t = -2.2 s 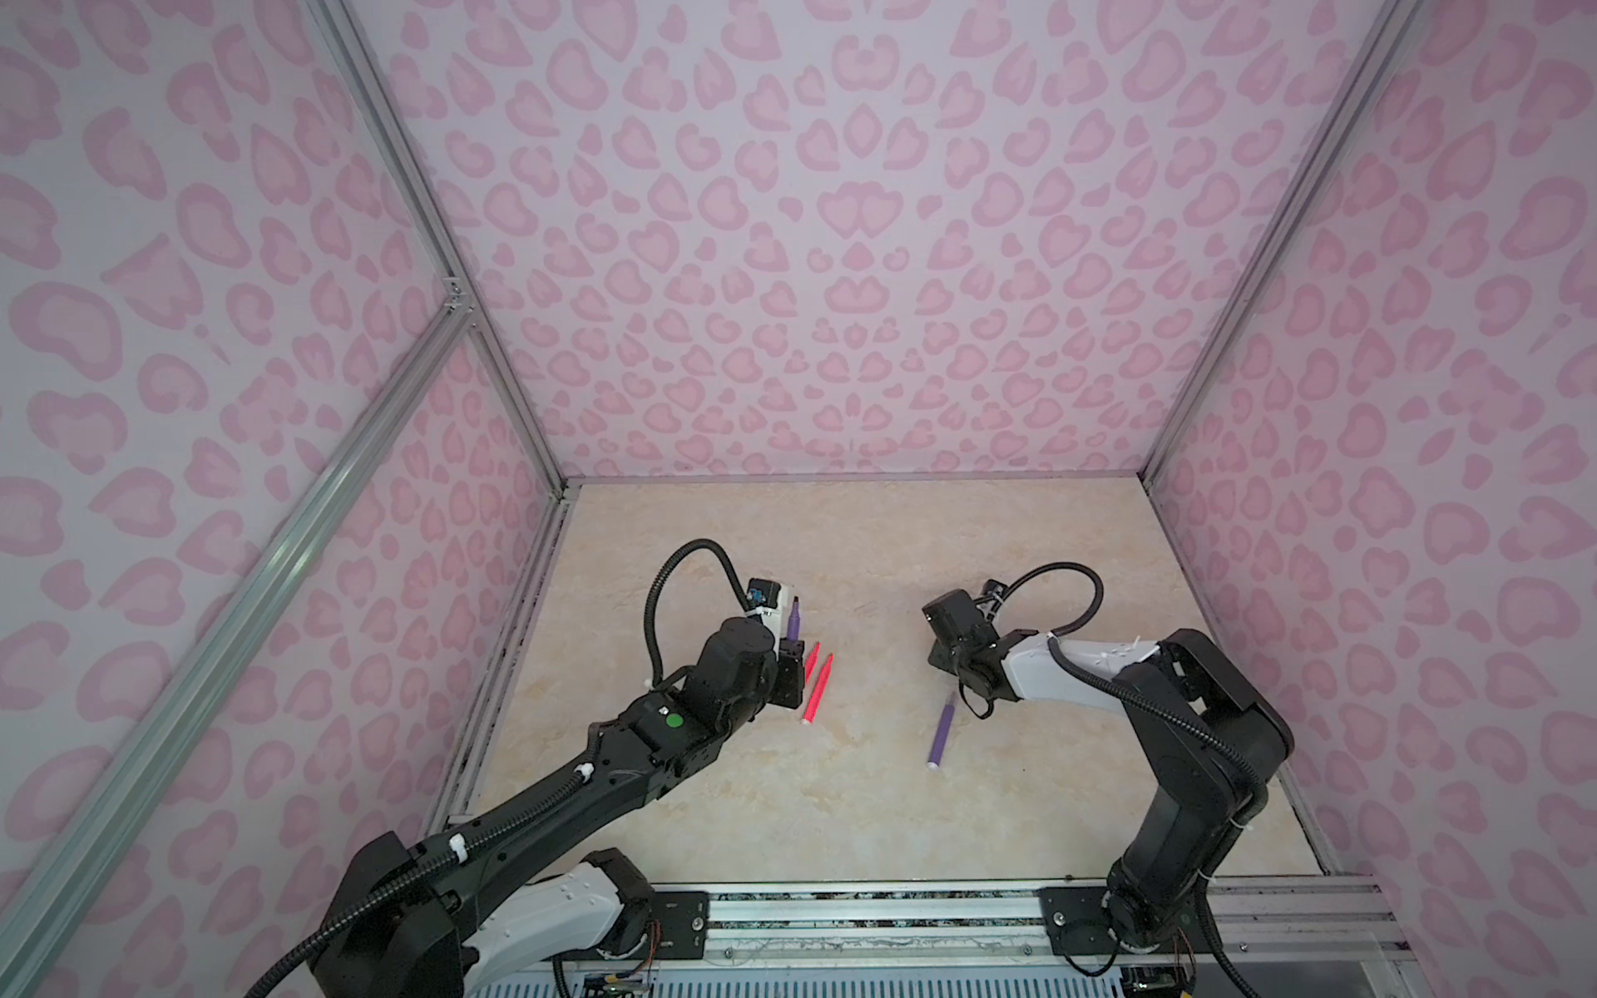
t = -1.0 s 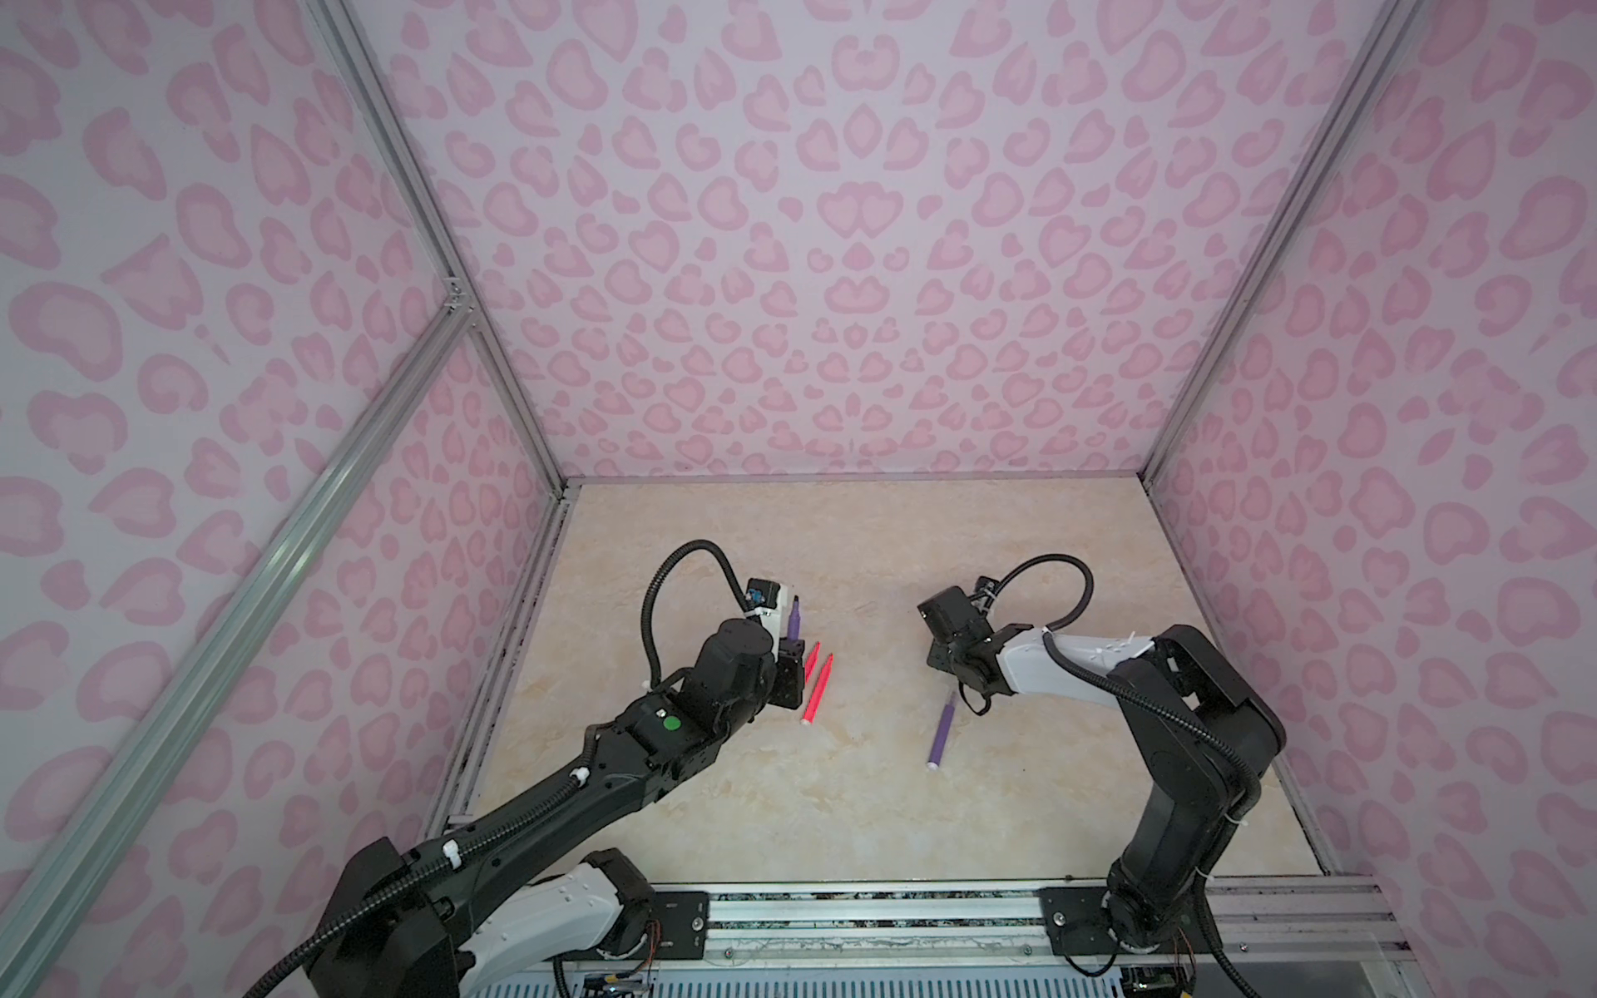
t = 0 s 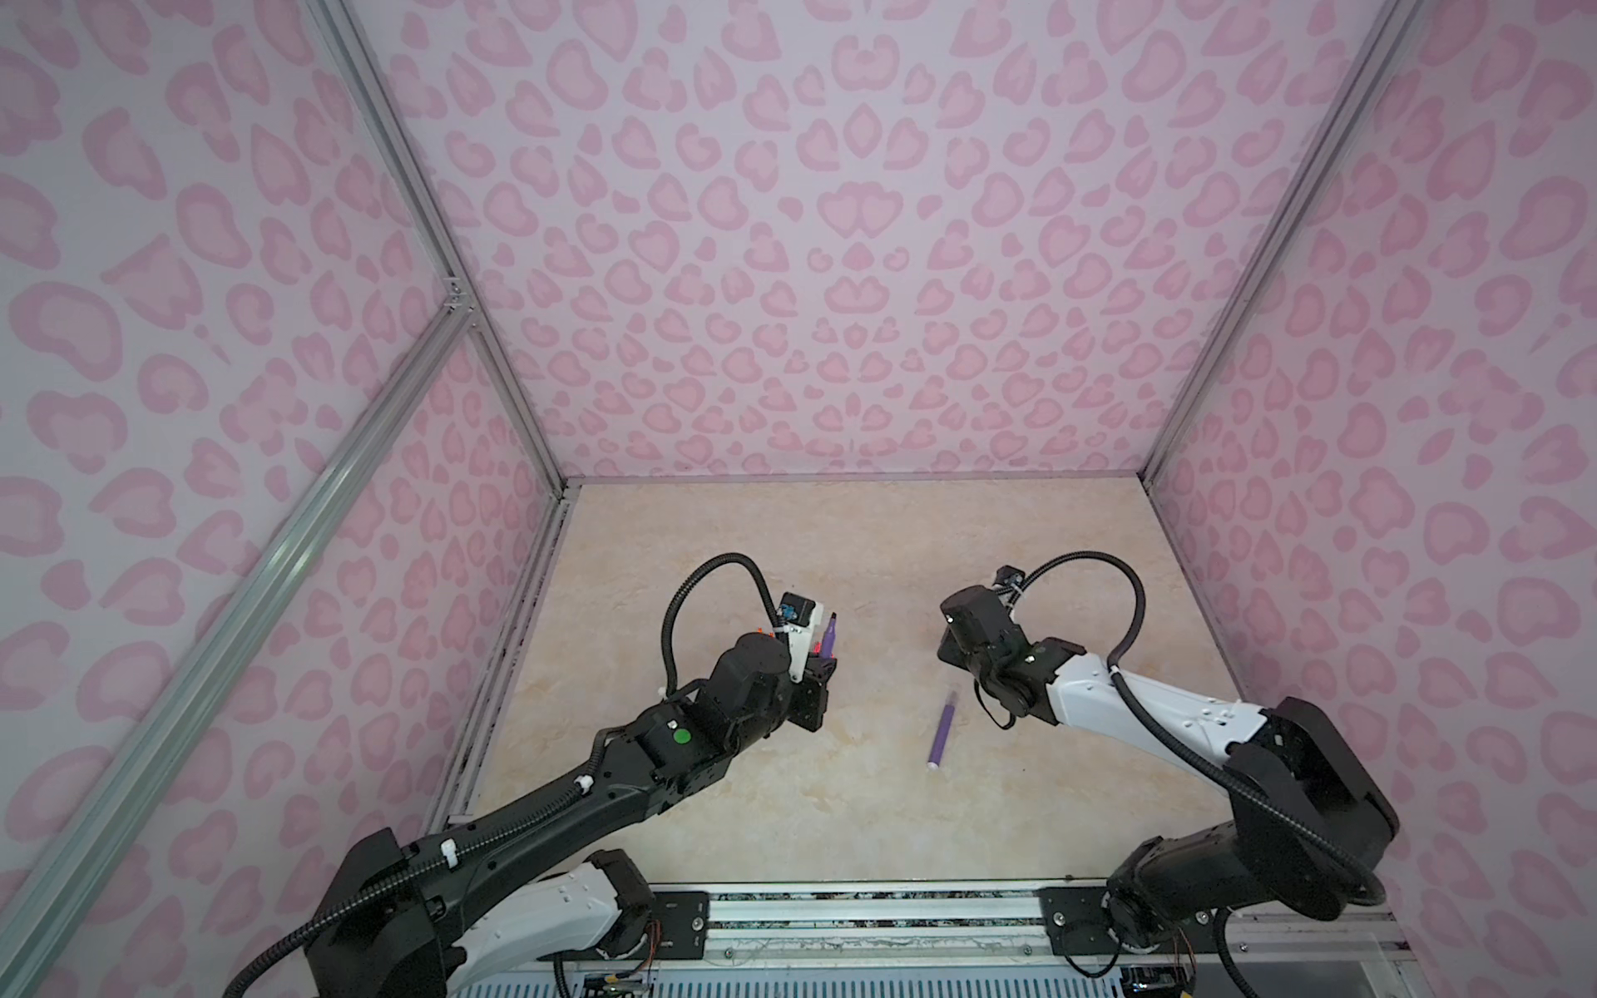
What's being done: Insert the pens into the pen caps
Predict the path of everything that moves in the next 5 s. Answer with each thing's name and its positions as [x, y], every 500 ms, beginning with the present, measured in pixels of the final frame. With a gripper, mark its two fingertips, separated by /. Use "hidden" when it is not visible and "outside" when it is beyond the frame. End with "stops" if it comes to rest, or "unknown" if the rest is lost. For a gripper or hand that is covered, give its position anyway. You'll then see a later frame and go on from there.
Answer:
purple pen: [821, 654] [834, 662] [847, 670] [848, 673] [844, 674] [838, 671] hidden hidden hidden [826, 686] [831, 691]
robot's left gripper: [825, 659]/[834, 662] [850, 670]/[858, 675] [854, 672]/[862, 677] [857, 671]/[865, 677] [853, 668]/[861, 673] [844, 666]/[852, 671] [831, 666]/[839, 670] [825, 667]/[833, 671] [826, 674]/[834, 678] [833, 675]/[840, 679] [838, 680]/[844, 684]
robot's right gripper: [962, 632]/[968, 634] [890, 598]/[896, 599] [885, 577]/[891, 578] [870, 591]/[875, 592] [862, 601]/[867, 602] [852, 608]/[857, 609] [835, 610]/[840, 611] [826, 615]/[832, 615] [830, 623]/[835, 623] stops

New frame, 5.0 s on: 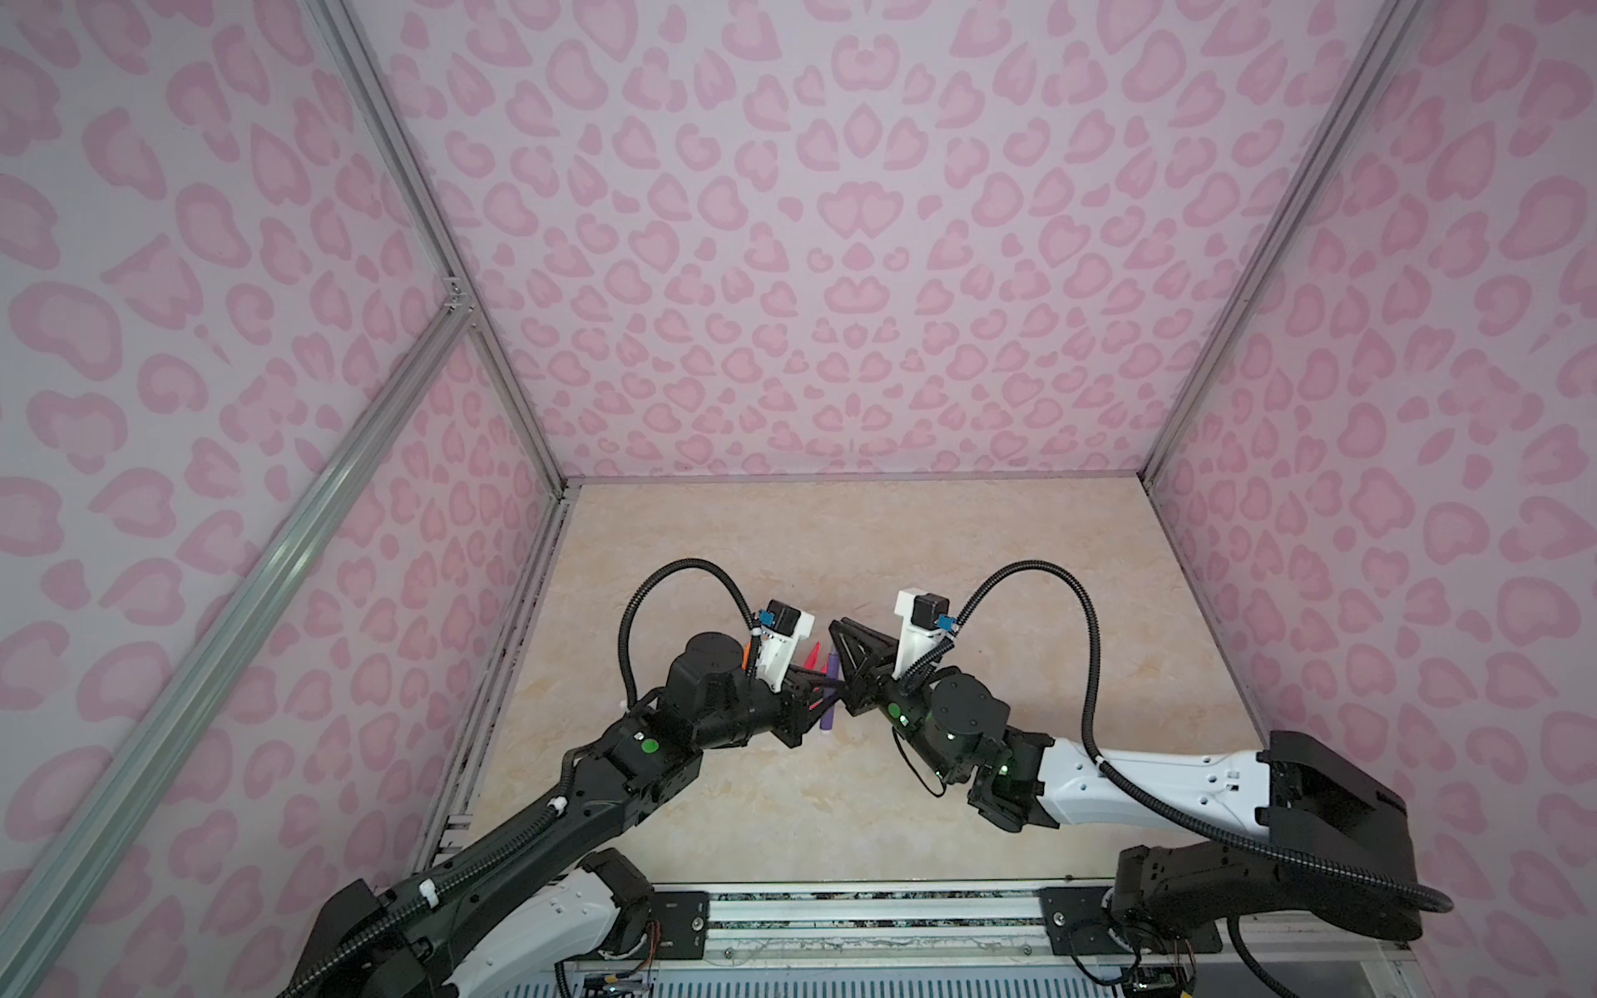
robot's left gripper: [838, 680]/[844, 684] [839, 684]/[845, 689] [834, 661]/[841, 665] [832, 657]/[838, 661] [831, 656]/[838, 660] [831, 656]/[838, 660] [831, 663]/[838, 666] [830, 685]/[837, 689] [831, 706]/[837, 709] [814, 653]/[821, 654] [874, 680]/[882, 683]
robot's right gripper: [831, 628]/[835, 627] [832, 634]/[837, 633] [806, 642]/[837, 630] [829, 588]/[862, 585] [808, 586]/[835, 583] [809, 585]/[817, 584] [810, 597]/[816, 596] [814, 624]/[820, 624] [825, 647]/[831, 647] [895, 605]/[931, 614] [984, 599]/[1025, 619]

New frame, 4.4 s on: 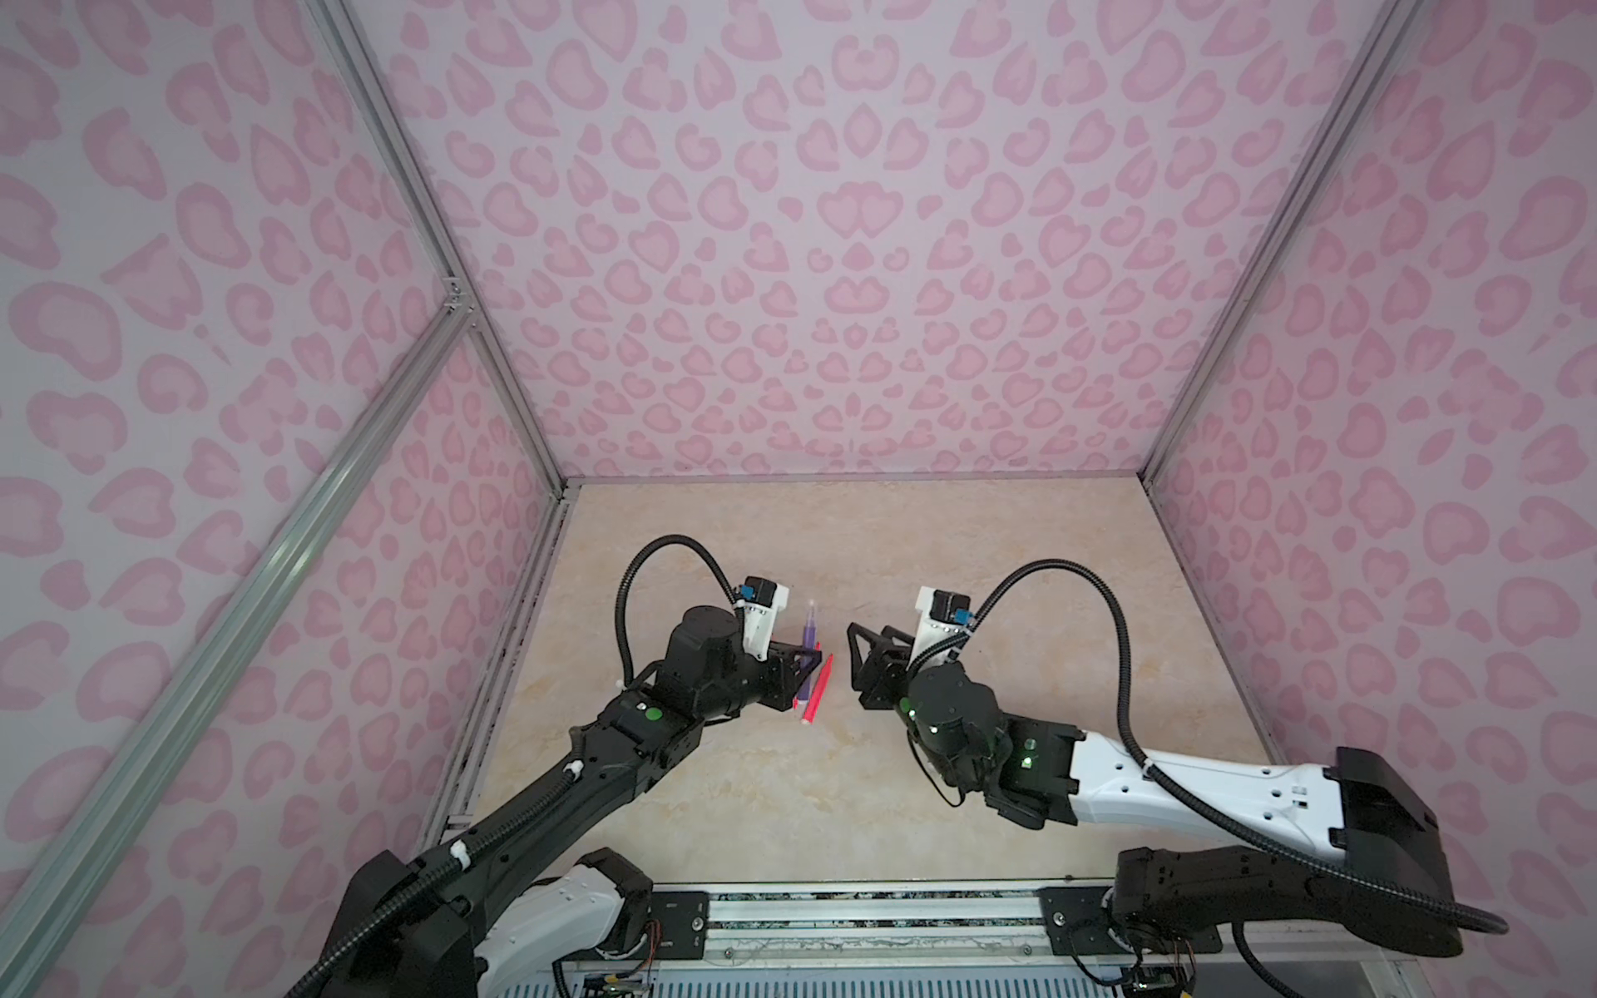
purple pen: [803, 661] [848, 687] [893, 712] [909, 722] [912, 725] stops
clear pen cap: [811, 614] hidden hidden hidden hidden hidden [938, 699] stops
robot's left gripper: [817, 659]/[824, 661] [865, 672]/[873, 674] [901, 707]/[909, 711] [914, 724]/[923, 728] [900, 714]/[932, 733] [799, 651]/[841, 662] [804, 669]/[835, 676] [809, 685]/[833, 691] stops
robot's right gripper: [854, 625]/[884, 629] [976, 599]/[1016, 618] [1009, 605]/[1049, 627] [1005, 608]/[1044, 629] [1005, 608]/[1044, 629] [1000, 608]/[1039, 629] [985, 612]/[1025, 630] [974, 611]/[1013, 628] stops

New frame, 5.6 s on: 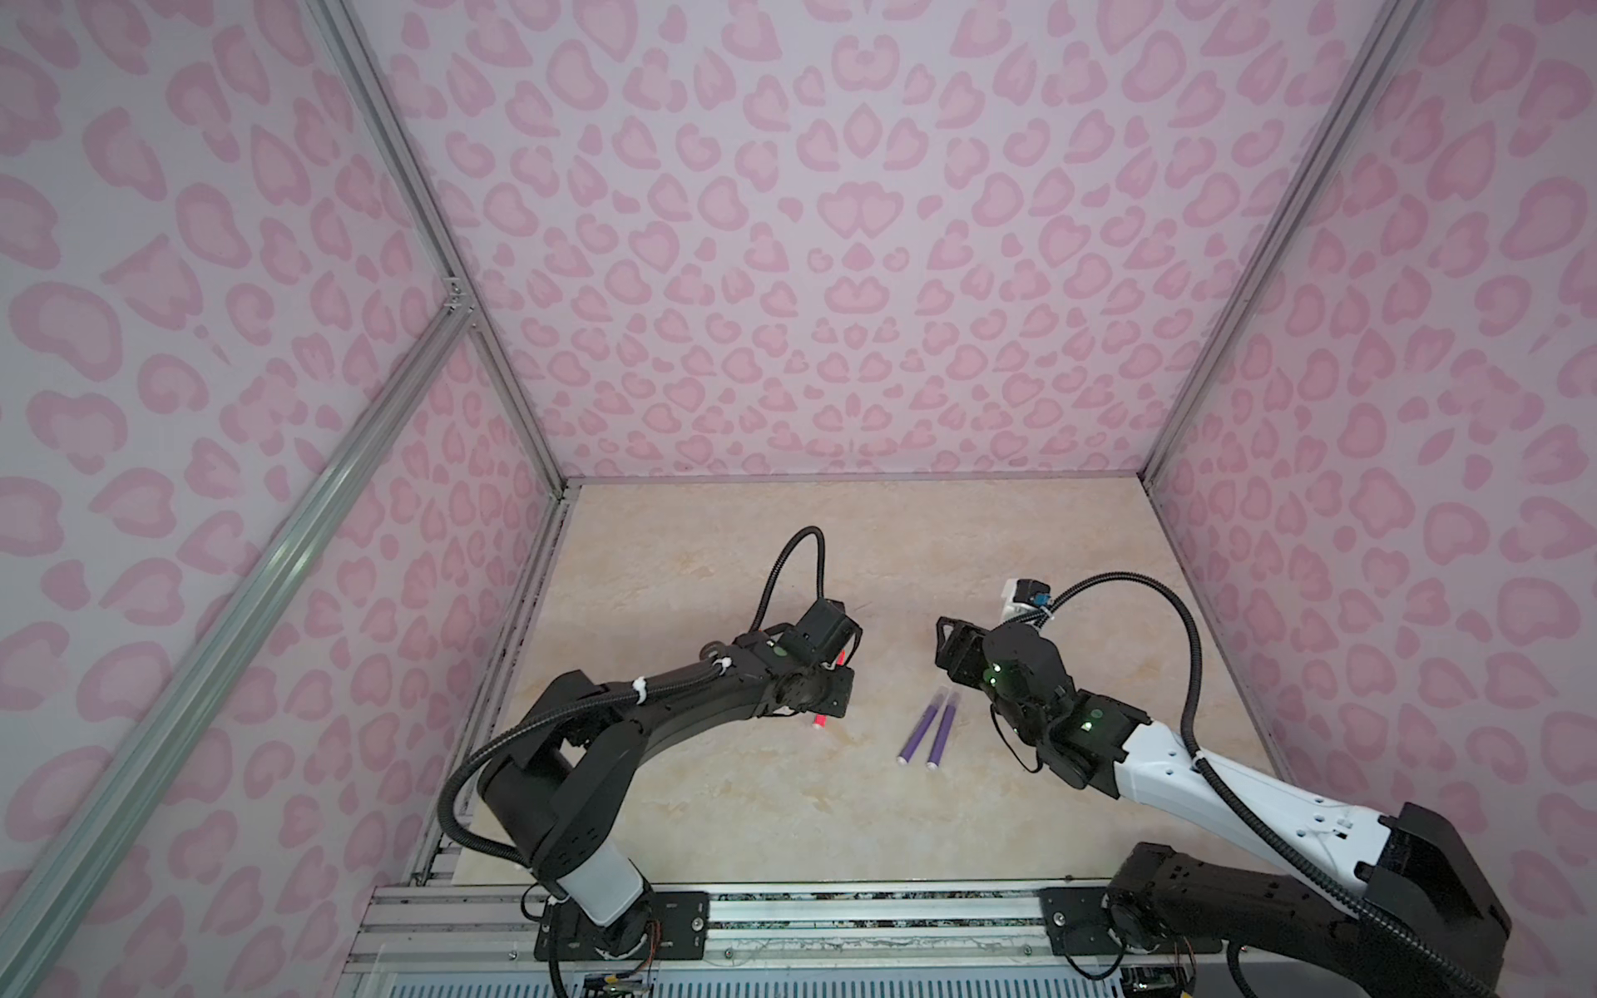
pink pen: [833, 689] [842, 686] [851, 683] [857, 681] [855, 680] [848, 680] [834, 674] [796, 647] [787, 641] stops
robot's left gripper: [828, 690]/[834, 692] [839, 668]/[846, 670] [855, 677]/[861, 680] [860, 678]/[866, 681] [854, 677]/[867, 684] [844, 681]/[862, 692] [853, 686]/[860, 691] [801, 649]/[809, 651] stops
robot's right gripper: [940, 621]/[982, 636] [844, 642]/[885, 646] [847, 638]/[868, 640] [853, 638]/[860, 639] [851, 641]/[856, 642] [842, 651]/[847, 652] [838, 652]/[843, 653] [900, 621]/[931, 632] [970, 610]/[1001, 625] [954, 626]/[983, 636] [949, 632]/[976, 642]

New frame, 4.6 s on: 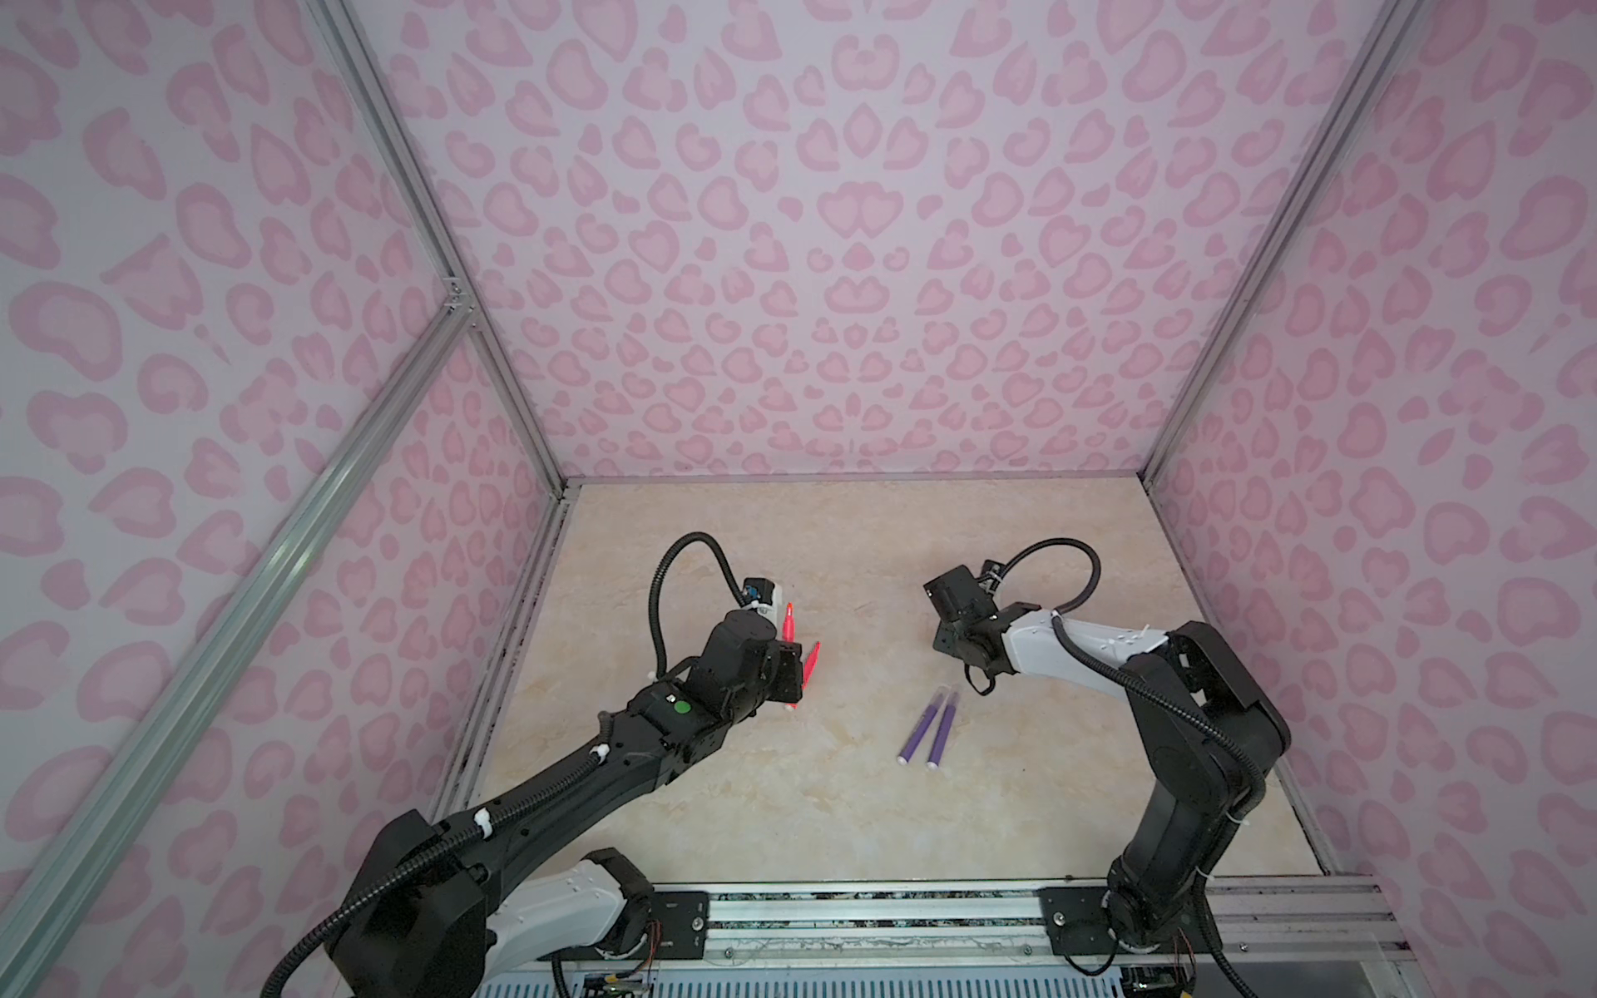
pink pen: [786, 639] [786, 639] [789, 639] [789, 639] [793, 643] [794, 644] [794, 644] [794, 644] [794, 644] [831, 664] [818, 665]
robot's left gripper: [791, 648]/[799, 648] [791, 647]/[799, 648] [792, 649]/[801, 650] [793, 649]/[801, 650] [797, 652]/[806, 653] [797, 652]/[806, 653] [797, 652]/[806, 653] [798, 652]/[806, 653] [800, 652]/[808, 653] [837, 669]/[845, 673] [821, 663]/[829, 667]
robot's right gripper: [954, 630]/[982, 640] [950, 633]/[978, 643] [944, 620]/[975, 632] [943, 623]/[970, 632] [948, 626]/[968, 633] [948, 622]/[963, 627] [950, 622]/[957, 624] [947, 627]/[962, 632] [952, 629]/[959, 631] [964, 594]/[970, 597] [875, 557]/[882, 558]

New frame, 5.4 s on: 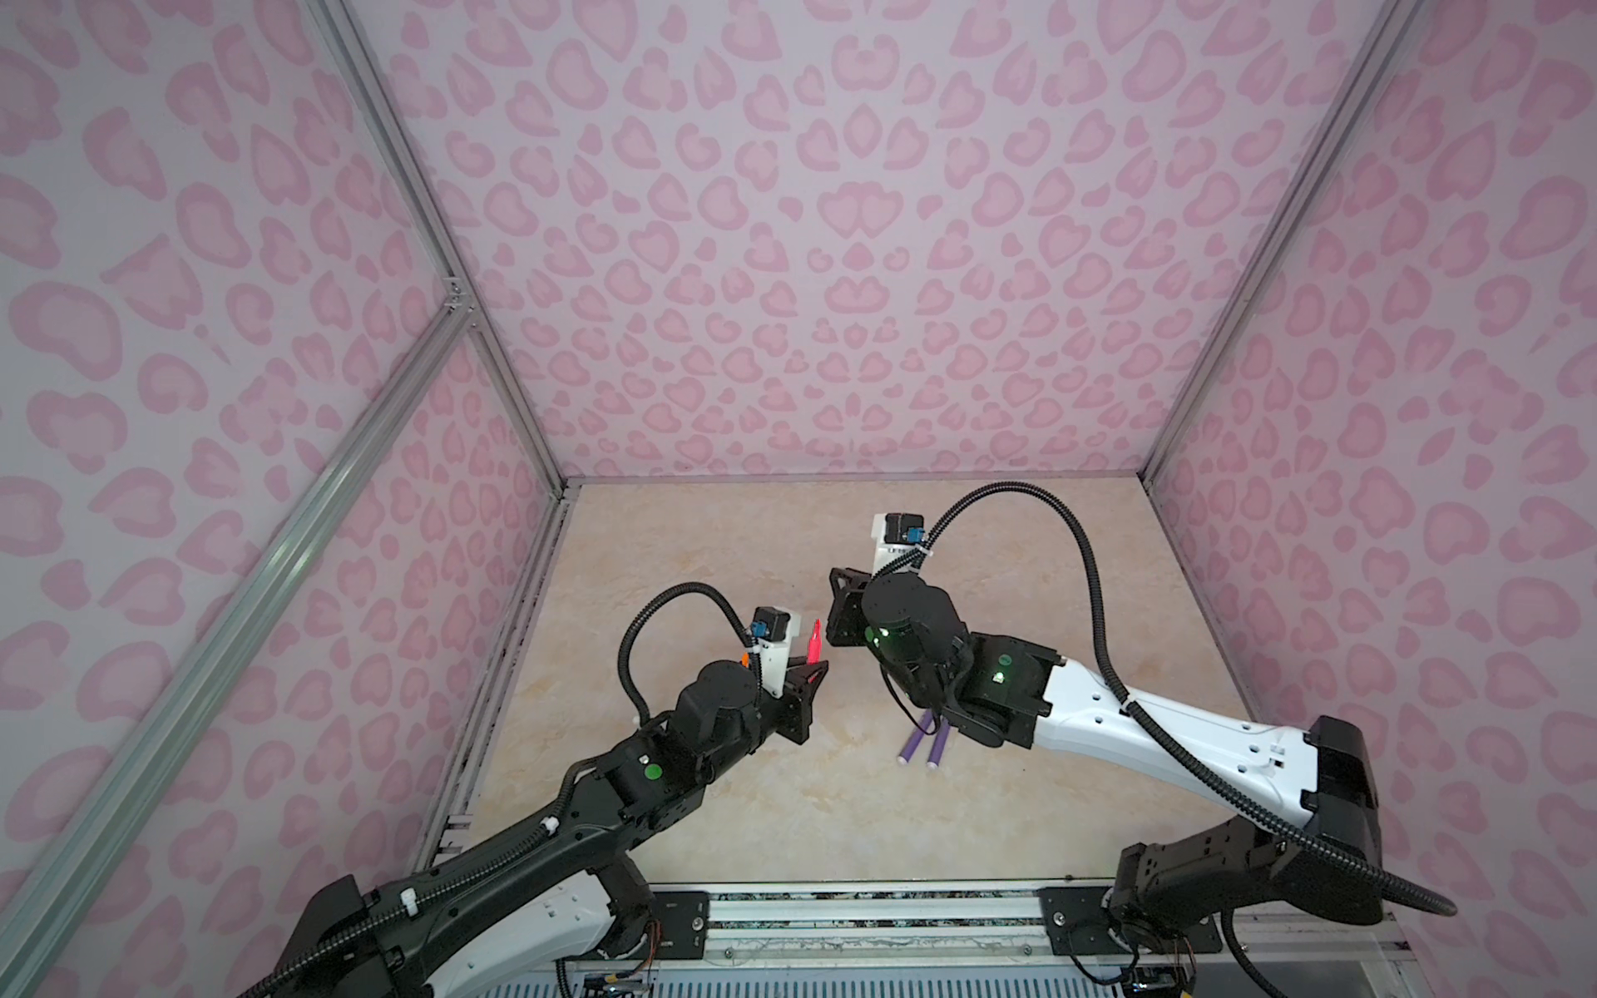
robot's right gripper: [835, 572]/[843, 572] [831, 585]/[838, 585] [809, 589]/[816, 589] [806, 598]/[813, 598] [796, 607]/[803, 607] [805, 610]/[812, 609] [811, 618]/[816, 617] [808, 605]/[814, 605] [813, 627]/[818, 626] [806, 652]/[815, 648] [806, 589]/[838, 584]

